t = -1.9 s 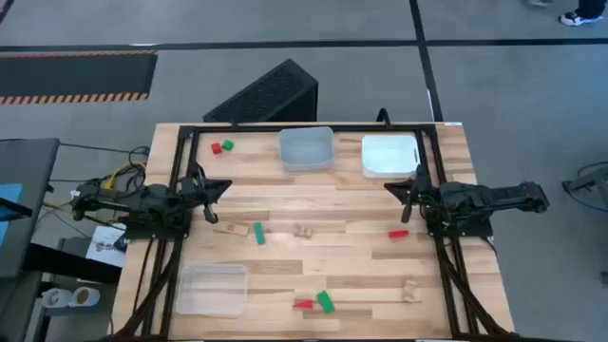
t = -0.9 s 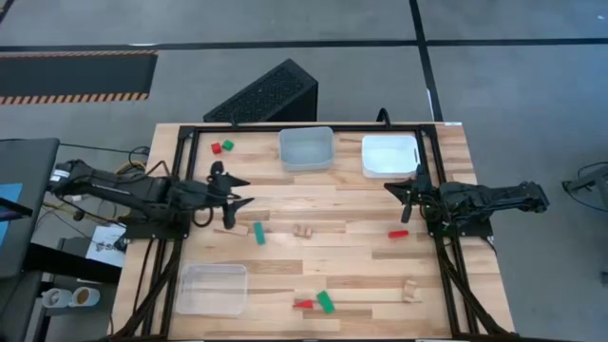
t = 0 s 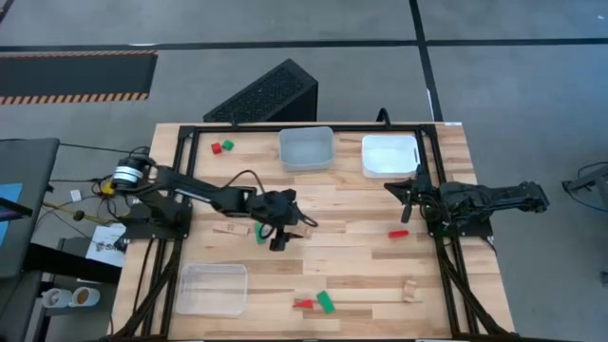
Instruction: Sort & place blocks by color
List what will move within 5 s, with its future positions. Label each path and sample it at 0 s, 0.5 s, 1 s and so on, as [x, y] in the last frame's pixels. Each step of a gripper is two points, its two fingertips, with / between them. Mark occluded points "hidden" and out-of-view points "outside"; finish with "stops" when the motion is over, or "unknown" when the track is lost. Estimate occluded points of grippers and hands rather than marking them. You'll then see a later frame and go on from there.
small natural wooden block: [303, 231] [303, 231] [303, 231] [303, 231] [303, 230] [305, 225] [312, 218] [309, 176] [306, 143] hidden hidden
robot's left gripper: [306, 219]/[304, 235] [307, 222]/[304, 237] [302, 224]/[299, 239] [309, 229]/[307, 242] [308, 231]/[307, 236] [313, 222]/[312, 228] [321, 226]/[319, 232] [318, 175]/[317, 181] [309, 139]/[311, 143] [304, 140]/[310, 145] [309, 136]/[315, 146]
robot's right gripper: [384, 186]/[385, 184] [384, 186]/[385, 184] [384, 186]/[385, 184] [384, 186]/[385, 184] [384, 186]/[385, 184] [384, 186]/[385, 184] [384, 186]/[385, 184] [386, 177]/[387, 175] [394, 160]/[395, 158] stops

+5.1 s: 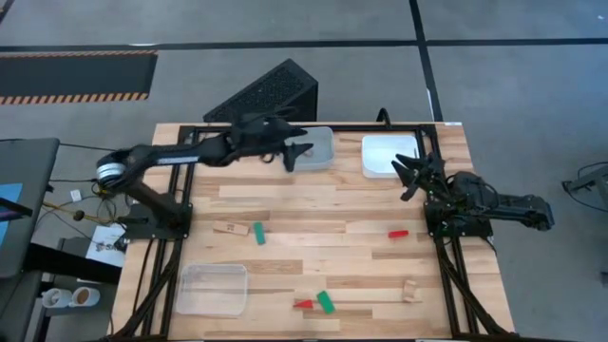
robot's left gripper: [306, 133]/[312, 144] [291, 165]/[295, 177] [258, 172]/[261, 183] [254, 174]/[256, 184] [248, 171]/[251, 182] [246, 180]/[247, 190] stops
robot's right gripper: [392, 161]/[397, 155] [394, 159]/[399, 152] [394, 159]/[398, 153] [384, 166]/[388, 158] [379, 187]/[382, 179] [387, 212]/[390, 203] [400, 230]/[402, 219] [397, 238]/[399, 226] [395, 235]/[396, 233] [369, 195]/[370, 193] [375, 147]/[377, 145]

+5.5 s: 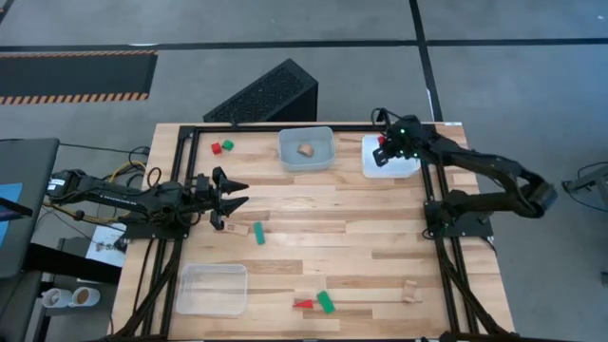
long red block: [384, 142] [382, 147] [381, 153] [379, 159] stops
robot's left gripper: [249, 187]/[249, 197] [250, 189]/[250, 199] [250, 188]/[250, 198] [250, 188]/[250, 197] [259, 194]/[261, 204] [262, 220]/[261, 231] [260, 229]/[254, 238] [269, 230]/[262, 238] [270, 237]/[261, 243] [267, 236]/[266, 237] [251, 253]/[250, 255]
robot's right gripper: [379, 146]/[382, 145] [375, 151]/[383, 147] [362, 161]/[367, 154] [347, 191]/[350, 184] [342, 193]/[345, 186] [342, 193]/[345, 185] [342, 198]/[344, 191] stops

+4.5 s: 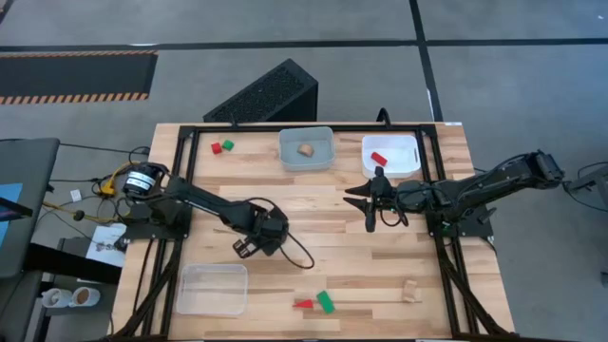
robot's left gripper: [267, 236]/[266, 237] [251, 253]/[250, 255] [228, 288]/[228, 290] [230, 290]/[229, 293] [236, 278]/[234, 288] [249, 207]/[251, 217] [256, 189]/[257, 199] [256, 181]/[258, 191] [246, 168]/[252, 173] [228, 143]/[237, 150] [222, 143]/[234, 151]
robot's right gripper: [343, 199]/[345, 191] [344, 200]/[345, 193] [342, 196]/[344, 188] [342, 195]/[344, 188] [342, 197]/[344, 190] [342, 198]/[344, 191] [342, 197]/[344, 190] [328, 181]/[332, 172] [322, 186]/[327, 173] [346, 196]/[350, 184] [366, 181]/[370, 170]

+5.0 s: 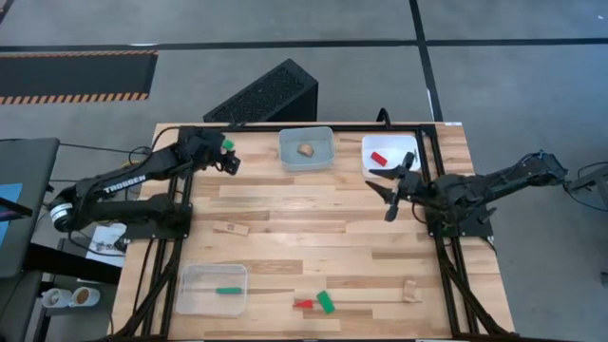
robot's left gripper: [222, 143]/[234, 151] [219, 144]/[231, 150] [217, 145]/[228, 152] [213, 139]/[225, 145] [210, 135]/[223, 137] [211, 134]/[224, 137] [210, 130]/[223, 132] [209, 132]/[223, 133] [215, 137]/[226, 142] [208, 142]/[216, 152] [211, 141]/[217, 156]

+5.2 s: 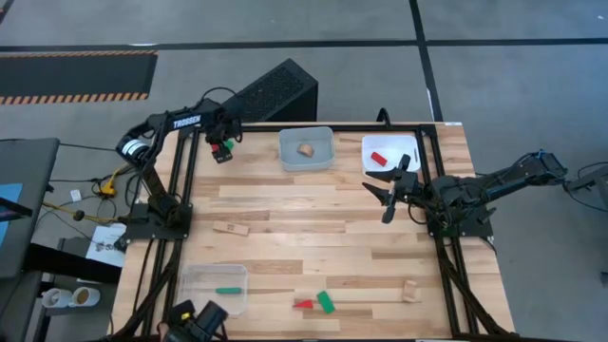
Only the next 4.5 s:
red cube: [216, 147] [216, 147] [216, 147] [216, 147] [216, 147] hidden [269, 162] [286, 183] [288, 192] [289, 193]
robot's left gripper: [212, 139]/[218, 154] [213, 138]/[219, 152] [212, 137]/[219, 152] [211, 141]/[218, 155] [212, 147]/[214, 151] [230, 152]/[232, 156] [277, 157]/[279, 162] [284, 180]/[286, 186] [288, 186]/[290, 192] [289, 190]/[290, 195]
robot's right gripper: [362, 183]/[366, 172] [362, 183]/[366, 173] [362, 183]/[366, 173] [362, 182]/[366, 172] [362, 182]/[366, 172] [362, 183]/[366, 173] [363, 183]/[366, 173] [362, 182]/[365, 173] [346, 188]/[350, 179] [343, 182]/[348, 173]

